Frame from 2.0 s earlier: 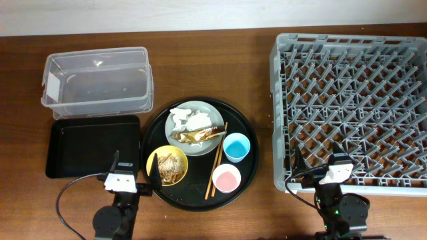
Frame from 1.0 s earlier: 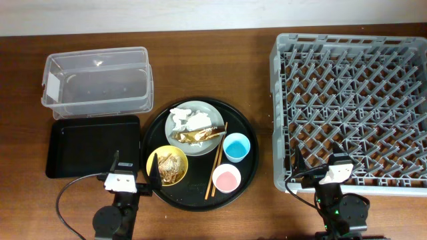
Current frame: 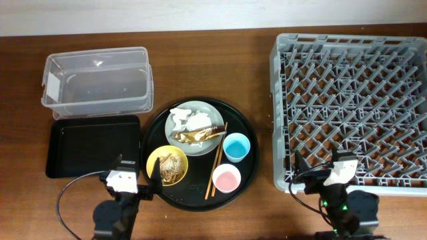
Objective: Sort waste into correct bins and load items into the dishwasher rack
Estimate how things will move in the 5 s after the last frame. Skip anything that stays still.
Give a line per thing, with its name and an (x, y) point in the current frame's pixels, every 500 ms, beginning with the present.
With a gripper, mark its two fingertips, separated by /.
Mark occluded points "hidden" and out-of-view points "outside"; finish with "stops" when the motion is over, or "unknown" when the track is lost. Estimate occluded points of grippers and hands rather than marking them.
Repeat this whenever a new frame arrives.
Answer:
gold wrapper: (199, 135) (199, 134) (200, 132) (201, 131) (190, 113) (151, 60) (140, 74) stops
large crumpled white napkin: (197, 125) (197, 125) (197, 125) (197, 125) (197, 125) (197, 125) (197, 123) (194, 114) (151, 88) (122, 90) (120, 91)
robot's left gripper: (122, 156)/(157, 159) (127, 139)/(162, 142) (168, 123)/(193, 134) (182, 134)/(193, 140) (186, 137)/(186, 137) (130, 75)/(130, 75) (152, 95)/(168, 99) (198, 131)/(198, 131) (118, 63)/(118, 63) (108, 76)/(126, 77) (172, 109)/(187, 115)

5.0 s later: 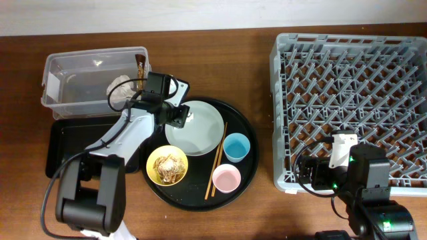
small white tissue scrap: (183, 117) (187, 119) (167, 85) (143, 88) (119, 90) stops
yellow bowl: (167, 165) (167, 165) (167, 165) (167, 165) (167, 165) (165, 163) (163, 157) (130, 142) (118, 133) (111, 124) (106, 120)
food scraps: (169, 168) (169, 168) (169, 168) (169, 168) (169, 168) (167, 166) (165, 160) (130, 146) (114, 141) (109, 144) (107, 145)
robot's left gripper: (172, 109)/(187, 115) (180, 115)/(180, 115) (156, 85)/(156, 85) (111, 78)/(123, 79) (179, 154)/(194, 158) (181, 169)/(186, 170) (181, 168)/(181, 168) (149, 138)/(149, 138) (125, 122)/(125, 122) (104, 115)/(104, 115) (101, 112)/(101, 112)

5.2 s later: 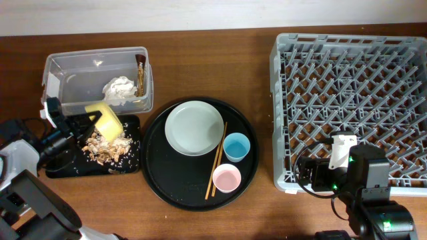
yellow bowl: (105, 121) (143, 133) (169, 156) (176, 167) stops
pink cup: (226, 178) (226, 178) (226, 178) (225, 179) (224, 171) (231, 153) (247, 133) (246, 134) (261, 132) (333, 141) (396, 151)
robot's left gripper: (101, 114)/(101, 114) (143, 120)/(143, 120) (190, 167)/(190, 167) (197, 151)/(211, 154) (212, 177)/(212, 177) (219, 116)/(219, 116) (238, 131)/(238, 131) (238, 131)/(238, 131) (188, 130)/(203, 129) (155, 129)/(173, 128) (155, 129)/(173, 128)
robot's right gripper: (298, 159)/(333, 158) (298, 159)/(333, 158) (298, 159)/(333, 158) (298, 159)/(333, 158) (298, 159)/(333, 158) (276, 146)/(304, 140) (253, 147)/(255, 130) (254, 146)/(254, 133) (259, 141)/(267, 137) (385, 128)/(402, 140) (391, 137)/(412, 158)

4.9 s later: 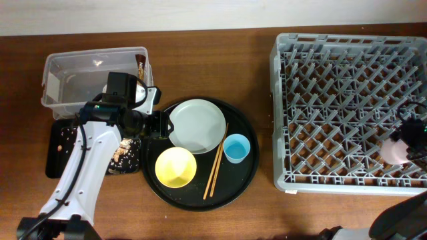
blue cup: (236, 148) (236, 148) (233, 139) (227, 122) (227, 120) (230, 123) (299, 118) (363, 119) (372, 131) stops
robot's left gripper: (155, 129)/(173, 128) (182, 118)/(201, 122) (224, 142)/(226, 143) (215, 116)/(215, 116) (222, 119)/(222, 119) (229, 123)/(229, 123) (189, 131)/(198, 128) (149, 126)/(161, 124) (140, 133)/(158, 129) (127, 138)/(149, 133) (116, 139)/(138, 133)
robot's right gripper: (394, 140)/(414, 160) (348, 123)/(370, 139) (318, 123)/(345, 133) (291, 121)/(314, 123) (237, 137)/(246, 123) (235, 136)/(240, 126) (275, 127)/(288, 126) (374, 129)/(392, 141) (328, 107)/(351, 119) (208, 147)/(231, 140) (193, 172)/(203, 169)

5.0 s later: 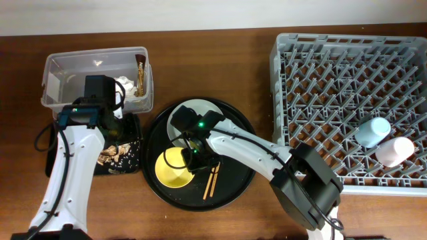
yellow bowl: (175, 167) (202, 146) (267, 91) (349, 68) (418, 68) (392, 84) (379, 92) stops
grey plate: (196, 127) (196, 127) (194, 127) (193, 127) (193, 127) (193, 127) (193, 127) (193, 127) (204, 116) (222, 99) (233, 89)
robot's right gripper: (194, 171)/(203, 168) (198, 168)/(199, 168) (249, 115)/(249, 115) outside (422, 81)/(422, 81) (388, 94)/(396, 96) (271, 88)/(292, 89) (219, 131)/(231, 130) (220, 135)/(224, 135) (221, 135)/(222, 135) (343, 57)/(344, 57)

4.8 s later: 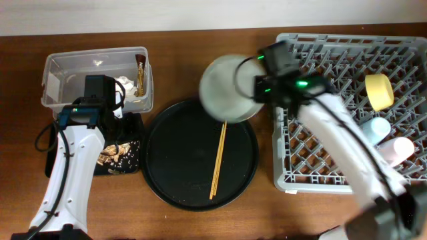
grey plate: (233, 89) hidden (347, 75) stops
wooden chopstick: (220, 158) (220, 158) (220, 158) (220, 158) (220, 158) (220, 158) (225, 159) (254, 147) (283, 136) (292, 141) (292, 145)
robot's left gripper: (113, 140)/(141, 131) (113, 140)/(141, 132) (113, 140)/(141, 132) (135, 132)/(163, 127) (142, 137)/(173, 135) (120, 143)/(153, 135) stops
robot's right gripper: (266, 90)/(266, 90) (406, 54)/(406, 54) (358, 77)/(365, 77) (312, 120)/(345, 125) (225, 144)/(251, 141) (221, 162)/(244, 162) (223, 159)/(244, 161) (234, 162)/(235, 162) (263, 127)/(264, 127) (289, 133)/(298, 133) (220, 139)/(234, 137)

